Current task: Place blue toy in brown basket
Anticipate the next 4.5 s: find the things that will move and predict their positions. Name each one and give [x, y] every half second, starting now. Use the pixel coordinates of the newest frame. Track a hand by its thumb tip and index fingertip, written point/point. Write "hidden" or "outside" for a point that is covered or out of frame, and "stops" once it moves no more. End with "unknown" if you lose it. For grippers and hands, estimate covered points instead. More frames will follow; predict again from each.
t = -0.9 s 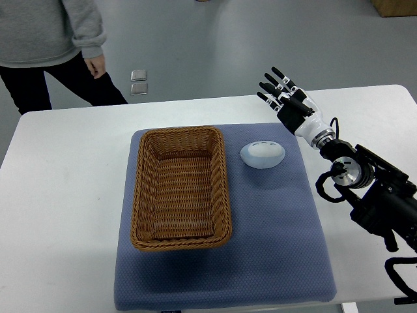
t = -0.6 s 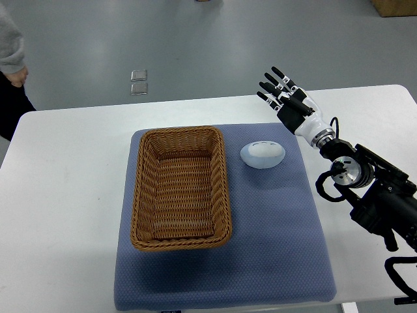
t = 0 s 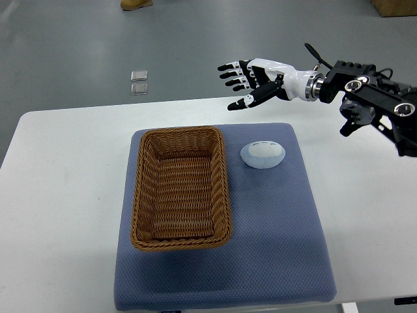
light blue plush toy: [263, 155] [263, 155] [263, 155] [263, 155] [265, 157] [220, 154] [163, 149] [163, 157] [177, 168] [188, 177]
right robot hand: [229, 108]/[218, 68] [269, 130]/[240, 100] [271, 152]/[245, 121] [270, 165]/[246, 134] [269, 167]/[255, 141] [224, 162]/[212, 136] [168, 156]/[156, 129] [161, 160]/[145, 129] [166, 165]/[146, 131] [165, 164]/[141, 127]

